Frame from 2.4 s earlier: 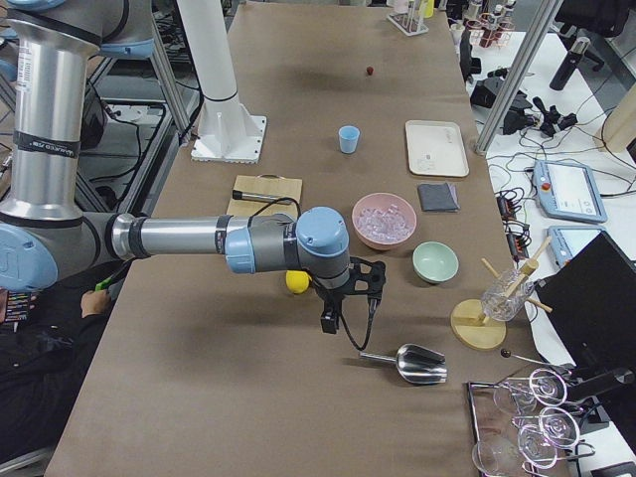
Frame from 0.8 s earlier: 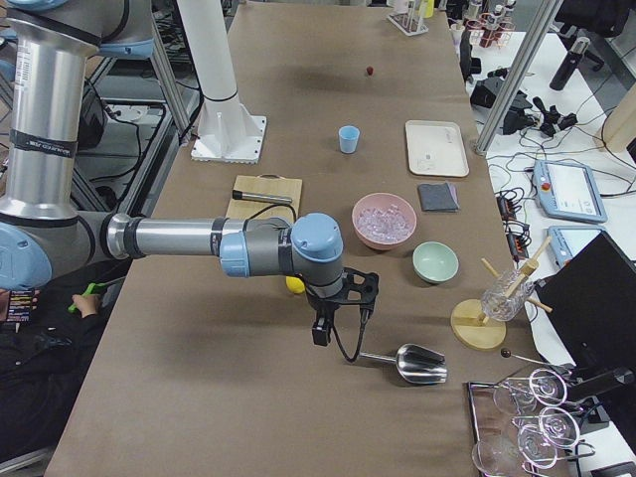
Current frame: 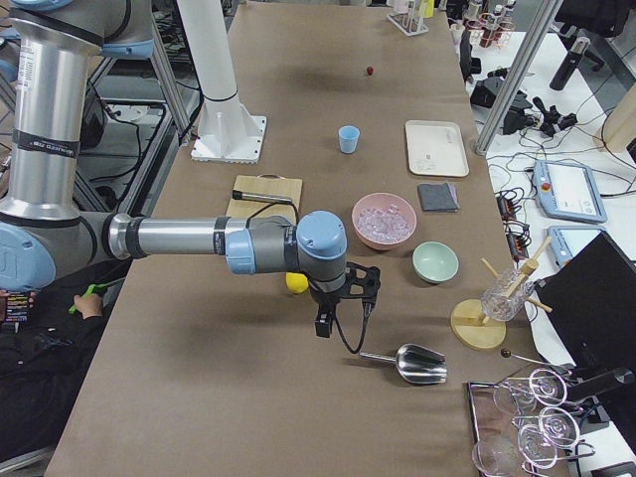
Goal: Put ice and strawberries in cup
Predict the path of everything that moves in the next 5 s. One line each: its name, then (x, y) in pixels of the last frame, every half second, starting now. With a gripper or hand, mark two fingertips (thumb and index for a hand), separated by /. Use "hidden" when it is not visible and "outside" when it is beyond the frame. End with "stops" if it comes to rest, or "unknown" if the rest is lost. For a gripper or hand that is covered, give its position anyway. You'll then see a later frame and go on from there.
human hand on the right: (75, 297)/(92, 294) (77, 297)/(94, 294) (75, 297)/(93, 294) (72, 297)/(90, 295) (67, 300)/(85, 297) (62, 304)/(79, 300) (61, 307)/(78, 301) (61, 309)/(79, 301) (59, 313)/(79, 300) stops
robot's right gripper: (335, 296)/(328, 331) (336, 294)/(329, 329) (335, 293)/(329, 327) (336, 289)/(331, 323) (337, 275)/(334, 309) (358, 245)/(357, 276) (376, 205)/(376, 231) (381, 193)/(382, 216) (385, 196)/(387, 219) (383, 205)/(384, 226) (380, 211)/(381, 232)

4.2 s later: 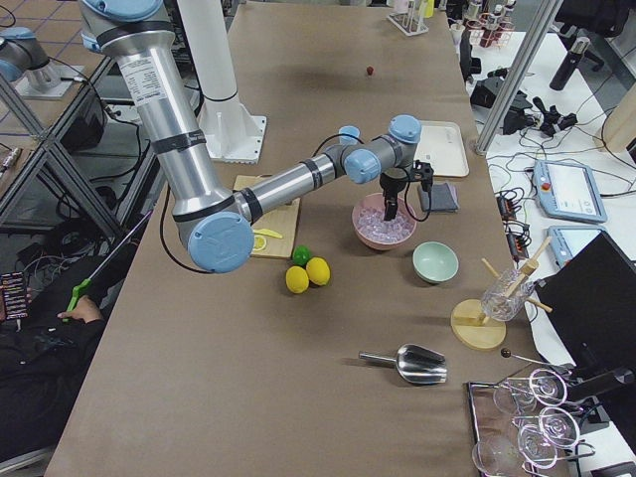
clear ice cube: (384, 232) (384, 232) (384, 232) (384, 232) (384, 232) (383, 231) (383, 227) (387, 216) (391, 187) (389, 145) (374, 139)
robot's right gripper: (385, 199)/(386, 221) (381, 207)/(382, 228) (380, 212)/(382, 233) (379, 211)/(381, 232) (378, 213)/(380, 233) (377, 215)/(379, 233) (377, 221)/(378, 229) (382, 211)/(383, 220) (394, 178)/(395, 187) (383, 131)/(383, 139) (360, 123)/(360, 130)

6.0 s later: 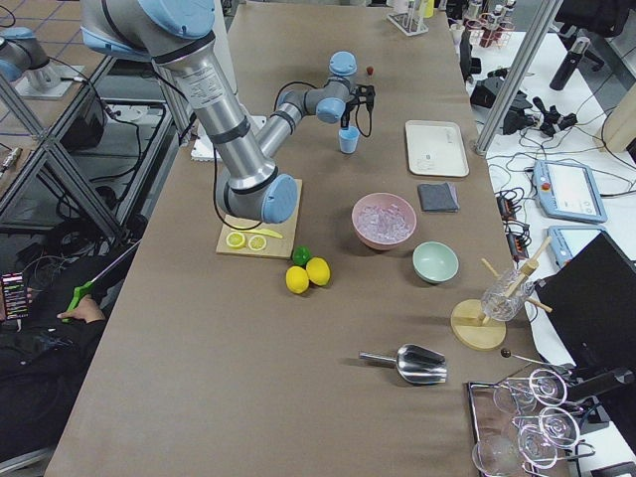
human hand on the right: (58, 316)/(81, 298) (59, 318)/(81, 297) (60, 315)/(81, 299) (61, 312)/(81, 300) (60, 313)/(81, 300) (60, 315)/(81, 300) (61, 313)/(81, 300) (64, 309)/(82, 300) (68, 307)/(87, 296) (73, 304)/(91, 291) (78, 301)/(96, 289)
robot's right gripper: (346, 121)/(346, 129) (350, 121)/(350, 129) (353, 114)/(352, 134) (368, 121)/(368, 141) (382, 144)/(384, 165) (386, 176)/(391, 197) (380, 195)/(384, 215) (370, 203)/(374, 222) (365, 208)/(368, 226) stops

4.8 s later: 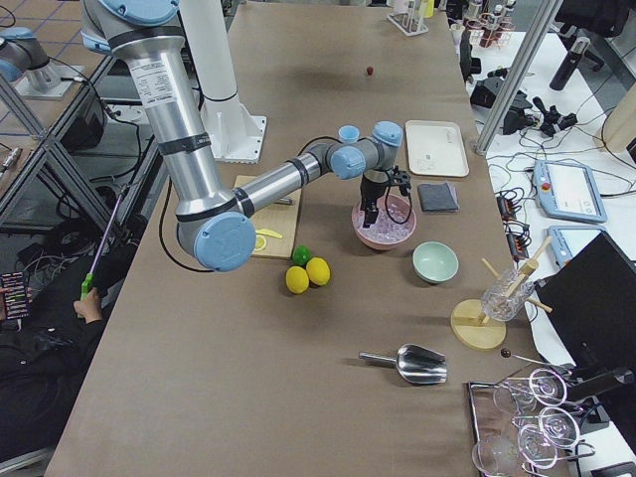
clear ice cube: (369, 225) (369, 225) (369, 224) (369, 218) (370, 211) (366, 188) (362, 161) (357, 134) hidden hidden hidden
human hand on the right: (75, 303)/(93, 289) (81, 300)/(99, 289) (85, 296)/(104, 288) (81, 297)/(98, 286) (77, 297)/(92, 284) (65, 300)/(75, 293) (50, 304)/(57, 304) (35, 308)/(38, 316) (24, 313)/(28, 323) (16, 319)/(22, 328) (13, 322)/(20, 331)
robot's right gripper: (363, 210)/(366, 225) (363, 209)/(366, 224) (362, 212)/(365, 226) (363, 216)/(364, 223) (365, 210)/(366, 215) (372, 169)/(373, 175) (368, 127)/(369, 133) (356, 121)/(356, 127) (352, 120)/(352, 125) (352, 120)/(352, 132) (358, 111)/(357, 131)

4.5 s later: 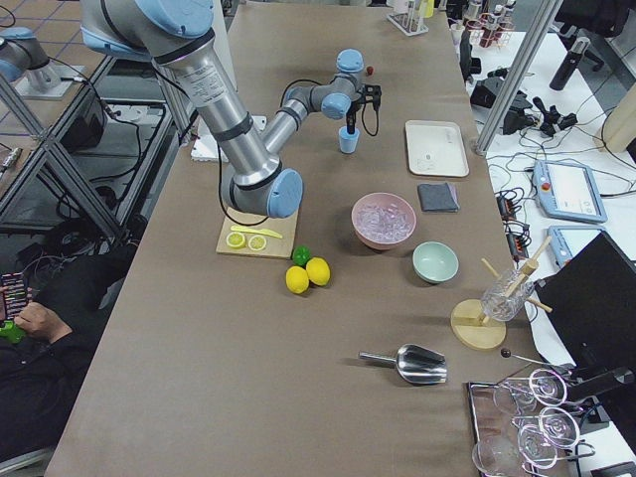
robot's right gripper: (352, 120)/(352, 132) (358, 111)/(357, 131) (374, 128)/(373, 148) (387, 164)/(380, 183) (392, 188)/(378, 203) (390, 202)/(378, 215) (386, 208)/(375, 220) (384, 212)/(373, 223) (381, 214)/(373, 222) (378, 217)/(370, 225) (376, 216)/(372, 220)

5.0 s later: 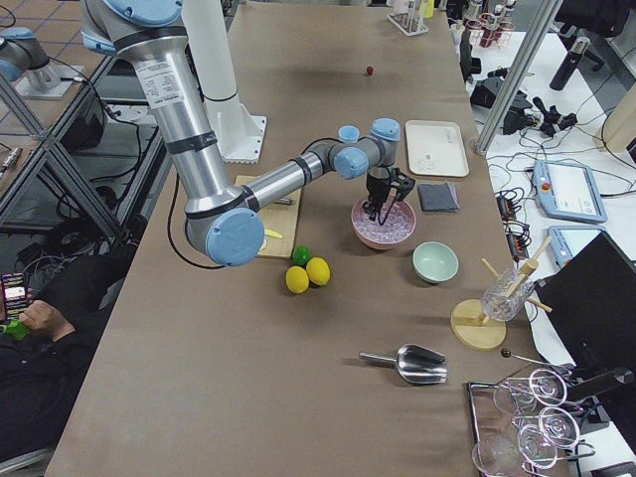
clear ice cube: (369, 217) (375, 185) (381, 154) (357, 132) (341, 122) (340, 131) (341, 130) hidden hidden hidden hidden
robot's left gripper: outside outside outside outside outside outside outside outside outside outside/(373, 0) (374, 14)/(370, 21)
robot's right gripper: (376, 216)/(372, 220) (385, 200)/(382, 205) (388, 148)/(385, 154) (363, 115)/(361, 121) (345, 117)/(344, 122) (345, 127)/(344, 133) (345, 127)/(344, 132) (348, 121)/(346, 132) (356, 109)/(351, 130) (358, 119)/(354, 142) (363, 138)/(360, 161)

